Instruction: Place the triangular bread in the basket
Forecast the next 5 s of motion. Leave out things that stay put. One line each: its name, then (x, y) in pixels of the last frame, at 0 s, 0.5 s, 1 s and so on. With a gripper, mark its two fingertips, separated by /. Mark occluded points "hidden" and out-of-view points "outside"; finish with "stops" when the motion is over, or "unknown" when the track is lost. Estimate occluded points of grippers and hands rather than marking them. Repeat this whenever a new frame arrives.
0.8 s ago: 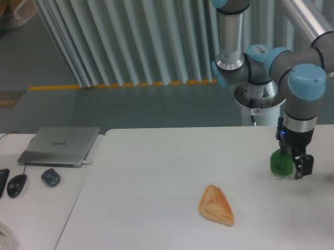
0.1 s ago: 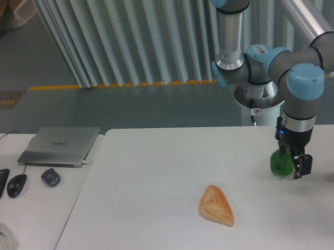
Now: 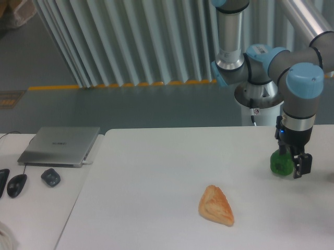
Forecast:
triangular bread: (216, 207) (216, 207) (216, 207) (216, 207) (216, 207) (216, 207) (216, 207) (216, 207) (216, 207) (219, 203) (233, 194)
gripper: (296, 177)/(282, 155) (299, 178)/(280, 158) (270, 185)/(249, 167) (247, 187)/(225, 171) (235, 189)/(212, 177) (236, 197)/(214, 185) (225, 199)/(205, 185) (230, 203)/(209, 189) (232, 205)/(211, 192) (224, 202)/(220, 200) (236, 189)/(234, 188)

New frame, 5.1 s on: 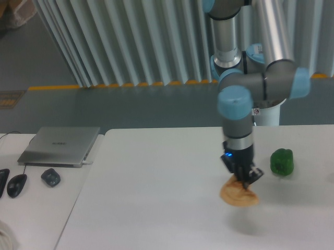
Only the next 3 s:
triangular bread: (239, 192) (298, 180) (332, 167) hidden hidden hidden hidden
gripper: (245, 188)/(243, 186) (301, 178)/(299, 177) outside outside outside outside outside

